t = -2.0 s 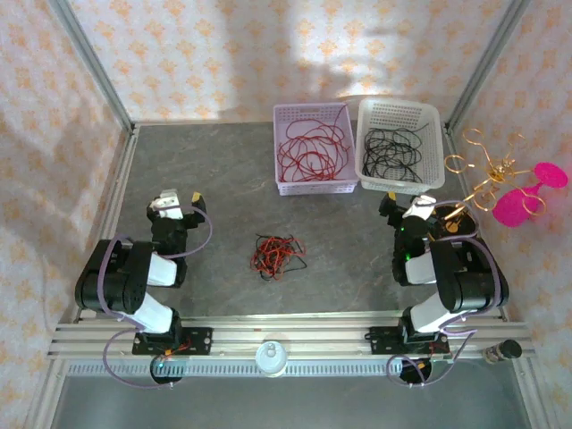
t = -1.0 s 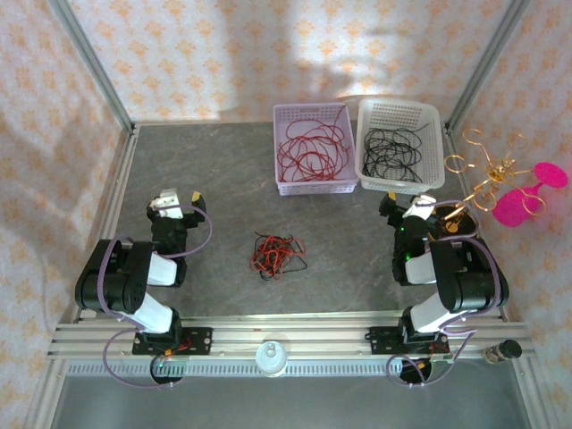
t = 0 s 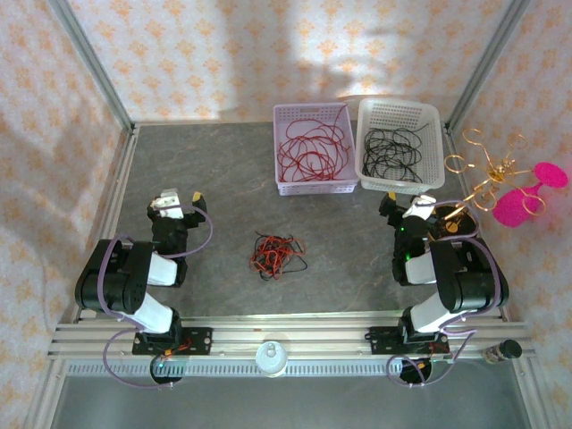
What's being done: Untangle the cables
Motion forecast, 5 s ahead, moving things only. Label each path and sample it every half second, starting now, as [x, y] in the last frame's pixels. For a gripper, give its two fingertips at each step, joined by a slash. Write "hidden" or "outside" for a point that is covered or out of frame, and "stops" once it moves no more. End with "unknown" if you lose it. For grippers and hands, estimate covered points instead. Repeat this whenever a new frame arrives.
red cable: [277, 253] [277, 253] [277, 253] [277, 253] [277, 253] [277, 253] [277, 251] [286, 242] [296, 235] [290, 238] [286, 235]
red cable: [273, 256] [273, 256] [273, 256] [273, 256] [273, 256] [273, 256] [273, 255] [283, 248] [296, 242] [290, 246] [287, 242]
red cable: [273, 256] [273, 256] [273, 256] [273, 256] [273, 256] [273, 256] [273, 256] [283, 249] [296, 243] [290, 248] [287, 244]
black cable bundle: [279, 256] [279, 256] [279, 256] [279, 256] [279, 256] [279, 256] [279, 255] [288, 248] [298, 242] [290, 246] [285, 243]
robot's left gripper: [163, 198]/[195, 193] [159, 194]/[192, 186] [169, 195]/[199, 186] [231, 212]/[254, 214] [246, 227]/[264, 231] [250, 232]/[268, 237] [252, 235]/[269, 239] [254, 216]/[274, 223] [272, 205]/[289, 221] [284, 203]/[292, 213] [283, 202]/[283, 202]
robot's right gripper: [394, 194]/[424, 204] [393, 184]/[424, 194] [372, 181]/[399, 190] [325, 207]/[344, 211] [307, 240]/[323, 245] [302, 248]/[312, 252] [300, 252]/[303, 254] [303, 215]/[303, 215] [299, 203]/[299, 203] [295, 209]/[295, 209] [294, 204]/[300, 199]

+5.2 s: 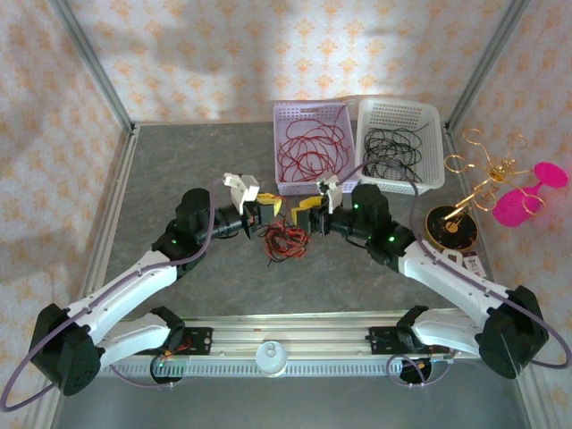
red cable: [285, 233] [279, 235] [278, 235] [281, 227] [286, 196] [286, 189] [285, 215] [284, 220] [284, 218] [288, 200] [293, 170]
black cable bundle: [283, 241] [275, 246] [274, 244] [274, 236] [275, 232] stops
robot's left gripper: [280, 200]/[280, 200] [279, 203]/[279, 203] [283, 205]/[283, 205] [280, 192]/[281, 192] [269, 161]/[269, 161] [264, 154]/[264, 154] [277, 189]/[277, 189] [274, 186]/[275, 186] [275, 187]/[275, 187] [274, 196]/[274, 196] [266, 199]/[278, 210]
robot's right gripper: [293, 211]/[300, 204] [288, 229]/[302, 215] [273, 214]/[284, 208] [280, 219]/[288, 216] [289, 223]/[296, 222] [303, 213]/[318, 211] [306, 190]/[323, 177] [292, 218]/[299, 201] [278, 202]/[286, 192] [301, 163]/[302, 163] [308, 132]/[309, 132]

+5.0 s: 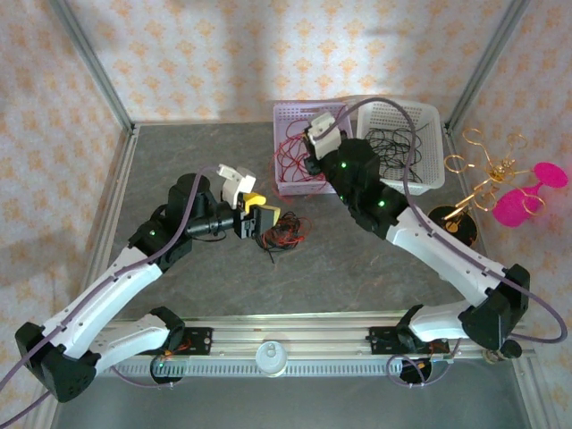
red cable: [293, 170] [298, 148] [304, 127] [302, 142] [304, 150] stops
red cable: [284, 231] [284, 231] [284, 231] [284, 231] [284, 231] [284, 231] [284, 231] [284, 231] [286, 230] [291, 228] [298, 227]
red cable: [282, 233] [282, 233] [282, 233] [282, 233] [282, 233] [282, 233] [282, 233] [282, 233] [284, 233] [289, 238] [298, 251]
black cable bundle: [277, 231] [277, 231] [277, 231] [277, 231] [277, 231] [277, 231] [277, 231] [277, 231] [279, 232] [287, 235] [301, 242]
robot's left gripper: [266, 199]/[278, 210] [255, 217]/[270, 227] [248, 222]/[264, 232] [248, 223]/[264, 233] [247, 226]/[263, 234] [245, 227]/[262, 234] [245, 237]/[263, 240] [248, 237]/[264, 241] [250, 236]/[266, 239] [251, 215]/[269, 223] [276, 189]/[292, 205]
robot's right gripper: [309, 131]/[309, 130] [319, 72]/[319, 72] [317, 110]/[317, 110] [311, 136]/[318, 137] [313, 111]/[330, 113] [325, 153]/[340, 154] [322, 229]/[336, 232] [305, 228]/[315, 228] [305, 225]/[305, 225] [304, 197]/[304, 197] [302, 186]/[302, 186]

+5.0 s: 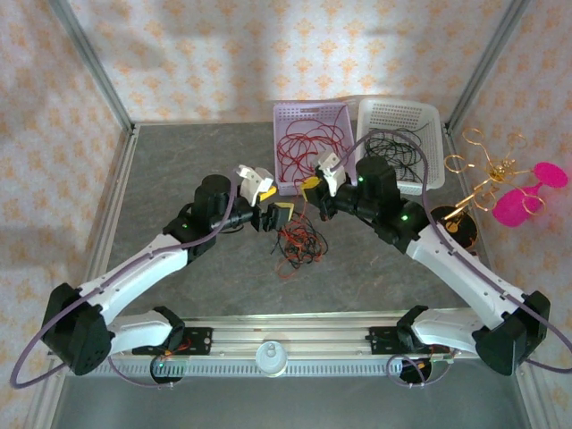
red cable: [298, 227] [298, 228] [298, 226] [300, 213] [302, 201] [298, 189] [283, 175] [283, 179] [294, 180] [302, 179] [307, 114]
robot's left gripper: [275, 189]/[292, 205] [288, 187]/[298, 199] [298, 188]/[298, 188] [286, 174]/[287, 174] [287, 164]/[287, 164] [266, 159]/[266, 159] [254, 134]/[255, 134] [265, 147]/[265, 147] [279, 172]/[279, 172] [265, 178]/[285, 190] [244, 191]/[267, 204]
robot's right gripper: [302, 186]/[302, 186] [300, 191]/[300, 191] [299, 192]/[299, 192] [293, 188]/[304, 181] [313, 182]/[319, 181] [335, 206]/[336, 206] [326, 212]/[338, 213] [335, 196]/[351, 194] [301, 174]/[315, 160] [310, 141]/[310, 141] [333, 82]/[333, 82]

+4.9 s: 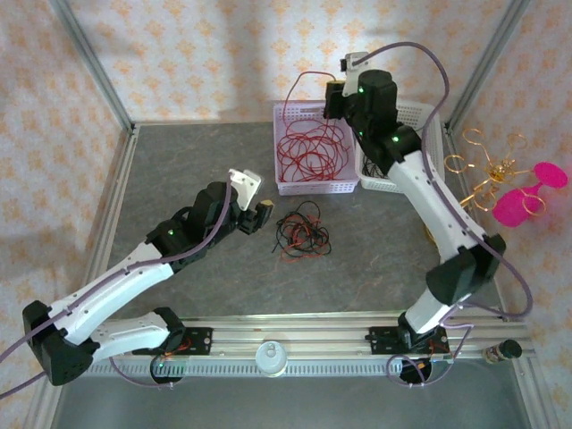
red cable: [307, 112] [309, 125] [307, 146] [308, 152] stops
robot's left gripper: [245, 189]/[267, 201] [238, 202]/[260, 214] [248, 206]/[268, 220] [248, 206]/[268, 220] [250, 207]/[270, 222] [252, 209]/[272, 224] [263, 200]/[282, 214] [266, 212]/[284, 226] stops
robot's right gripper: [331, 85]/[331, 85] [329, 101]/[329, 101] [321, 132]/[321, 132] [318, 144]/[321, 144] [319, 137]/[333, 137] [331, 174]/[347, 173] [327, 220]/[342, 209] [322, 227]/[335, 213] [315, 225]/[325, 211] [311, 227]/[318, 213] [313, 218]/[313, 218]

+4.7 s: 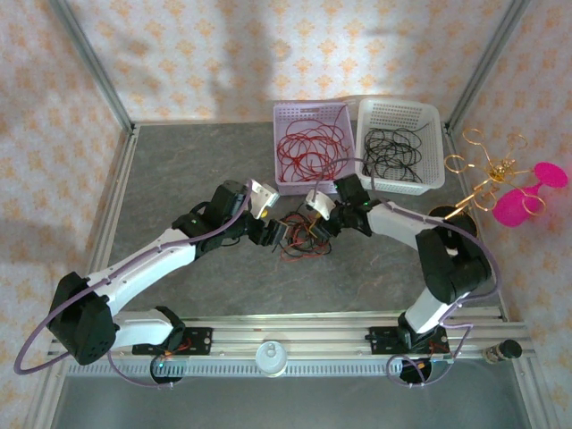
red cable: [301, 241] [299, 242] [305, 241] [299, 241] [300, 245] [302, 246] [300, 245] [300, 245] [300, 246] [293, 242] [288, 236]
black cable bundle: [302, 232] [302, 232] [306, 235] [294, 237] [295, 243] [297, 244] [295, 243] [296, 243] [296, 244] [294, 247] [290, 244]
robot's left gripper: [266, 213]/[284, 226] [266, 213]/[284, 226] [261, 207]/[279, 222] [266, 192]/[279, 205] [285, 193]/[295, 206] [290, 195]/[298, 204] [285, 187]/[295, 197] [280, 186]/[292, 200] [283, 186]/[294, 197] [292, 184]/[292, 184] [278, 177]/[278, 177]
robot's right gripper: [312, 228]/[317, 219] [307, 213]/[307, 212] [310, 209]/[310, 209] [302, 195]/[302, 194] [302, 198]/[302, 197] [300, 200]/[300, 200] [300, 200]/[300, 200] [299, 200]/[299, 200] [299, 201]/[299, 200] [300, 203]/[302, 197] [298, 209]/[307, 198]

